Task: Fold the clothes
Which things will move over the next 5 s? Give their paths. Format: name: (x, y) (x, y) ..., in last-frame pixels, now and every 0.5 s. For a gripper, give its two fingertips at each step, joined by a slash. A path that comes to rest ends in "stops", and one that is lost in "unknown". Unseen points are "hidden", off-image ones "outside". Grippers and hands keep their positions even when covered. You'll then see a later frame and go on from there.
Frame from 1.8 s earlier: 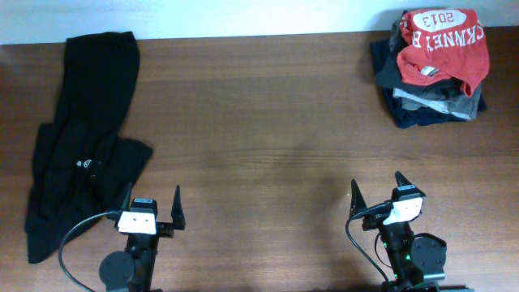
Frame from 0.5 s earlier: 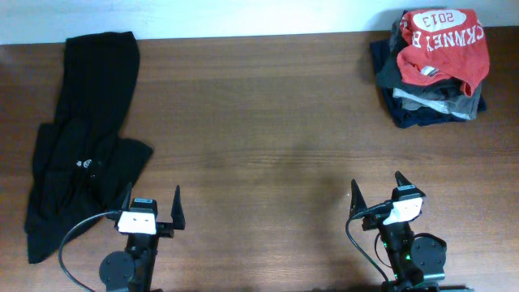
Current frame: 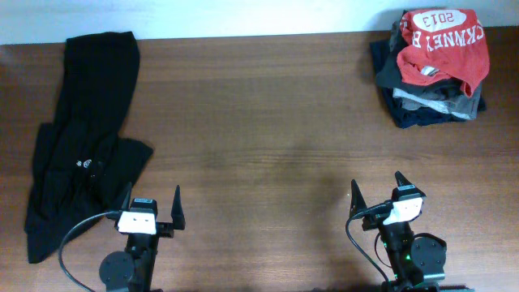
black t-shirt: (85, 143) (85, 143) (85, 143) (85, 143) (85, 143) (85, 143) (85, 143) (85, 143) (98, 140) (134, 135) (223, 105)
robot's left gripper: (132, 184)/(176, 187) (131, 184)/(176, 187) (134, 180)/(179, 185) (131, 169)/(176, 174) (130, 135)/(171, 135) (140, 153)/(172, 148) (124, 154)/(154, 148) (133, 154)/(148, 150) (146, 151)/(146, 151) (195, 119)/(195, 119) (237, 49)/(237, 49)
robot's right gripper: (354, 180)/(395, 173) (353, 181)/(394, 172) (346, 181)/(388, 165) (345, 167)/(386, 149) (333, 131)/(370, 120) (314, 130)/(340, 124) (314, 128)/(339, 122) (314, 128)/(339, 122) (314, 128)/(339, 122) (319, 126)/(340, 121) (358, 107)/(379, 110)

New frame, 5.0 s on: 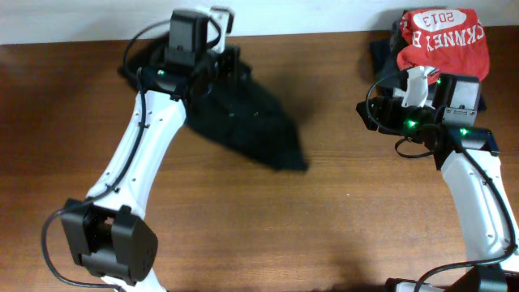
black t-shirt: (223, 105) (255, 84) (286, 81) (330, 134) (295, 153) (259, 148) (259, 148) (259, 148) (256, 134) (250, 107) (247, 91)
robot's left gripper: (237, 49)/(237, 49) outside outside (344, 51)/(344, 51) (211, 76)/(211, 76) (195, 87)/(195, 87) (195, 87)/(195, 87) (196, 85)/(196, 85) (181, 72)/(181, 72) (112, 51)/(112, 51) (98, 34)/(98, 34)
robot's right gripper: (358, 107)/(379, 110) (357, 107)/(378, 110) (368, 95)/(389, 98) (424, 85)/(438, 92) (410, 87)/(424, 93) (346, 94)/(368, 95) (330, 110)/(352, 111) (324, 119)/(332, 120) (346, 97)/(346, 97) (393, 67)/(394, 67) (423, 66)/(423, 66)

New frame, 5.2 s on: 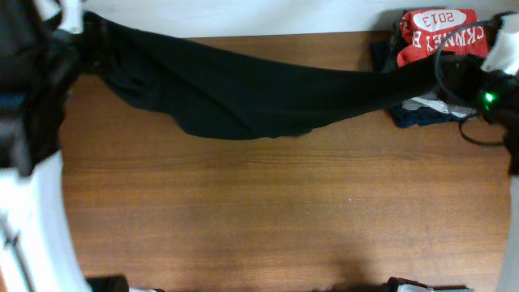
black t-shirt: (247, 88) (243, 138) (258, 148) (265, 138) (266, 136) (266, 136) (266, 136) (266, 136) (263, 134) (252, 120) (250, 100)
robot's left gripper: (81, 21)/(81, 21) (78, 59)/(78, 59) (124, 75)/(124, 75) (167, 83)/(167, 83) (172, 85)/(172, 85) (172, 81)/(172, 81) (172, 79)/(172, 79) (172, 79)/(172, 79) (170, 83)/(170, 83) (153, 51)/(153, 51) (133, 30)/(133, 30)
robot's right gripper: (442, 62)/(442, 63) (465, 102)/(466, 102) (435, 113)/(436, 113) (385, 88)/(385, 88) (362, 89)/(384, 93) (314, 120)/(336, 116) (283, 158)/(302, 149) (282, 170)/(293, 163) (298, 146)/(298, 146) (363, 74)/(363, 74) (396, 67)/(397, 67)

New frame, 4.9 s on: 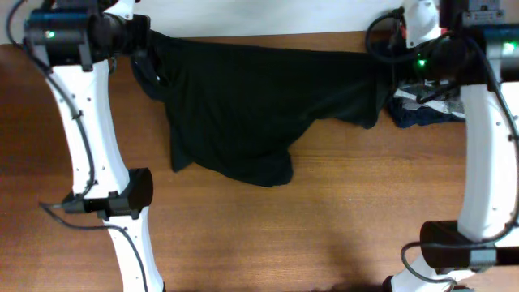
black t-shirt: (250, 99) (251, 105) (242, 150) (241, 171) (250, 160) (248, 149) (242, 144) stops
robot's left gripper: (138, 34)/(138, 34) (94, 30)/(94, 30) (31, 69)/(31, 69) (72, 94)/(72, 94) (135, 86)/(135, 86) (159, 66)/(159, 66) (159, 54)/(159, 54) (157, 75)/(180, 78) (156, 86)/(165, 87) (165, 83)/(173, 84) (171, 85)/(173, 85)
robot's right gripper: (389, 68)/(389, 68) (425, 77)/(425, 77) (469, 146)/(470, 146) (422, 118)/(423, 117) (366, 87)/(366, 87) (344, 68)/(345, 68) (343, 72)/(347, 71) (338, 70)/(352, 69) stops

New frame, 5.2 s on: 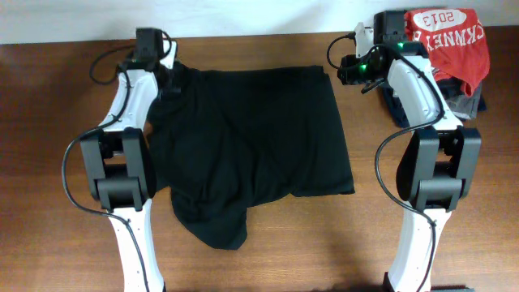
robot's left gripper: (169, 78)/(170, 78) (156, 61)/(169, 62) (167, 86)/(181, 87) (168, 95)/(182, 96) (170, 90)/(175, 91) (168, 87)/(174, 88) (167, 87)/(175, 87) (171, 87)/(171, 87) (162, 64)/(162, 64) (172, 62)/(172, 62) (172, 61)/(172, 61)
robot's right gripper: (338, 74)/(352, 73) (337, 74)/(351, 73) (337, 75)/(351, 75) (337, 75)/(351, 75) (337, 75)/(351, 75) (337, 75)/(351, 75) (337, 75)/(351, 75) (337, 75)/(351, 75) (337, 74)/(351, 74) (331, 59)/(349, 57) (305, 80)/(313, 78)

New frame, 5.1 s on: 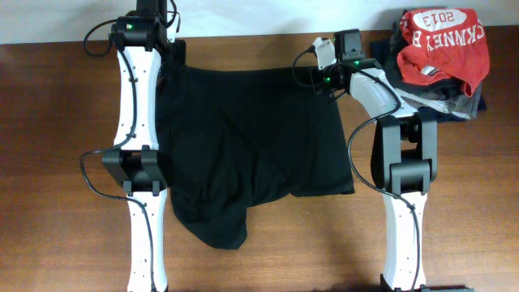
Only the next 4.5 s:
black t-shirt: (242, 144) (244, 143) (246, 147) (246, 154) (245, 157) (245, 159) stops
robot's left gripper: (172, 61)/(172, 61) (169, 53)/(169, 53) (160, 64)/(160, 64) (167, 69)/(167, 69) (171, 99)/(171, 99) (170, 94)/(170, 94) (176, 115)/(176, 115) (173, 112)/(173, 112) (175, 141)/(175, 141) (162, 145)/(184, 148)
robot's right gripper: (308, 79)/(311, 78) (336, 74)/(336, 74) (358, 79)/(359, 79) (365, 97)/(365, 97) (364, 111)/(364, 111) (365, 121)/(365, 121) (363, 130)/(364, 130) (364, 132)/(364, 132) (364, 133)/(364, 133) (358, 136)/(370, 138)

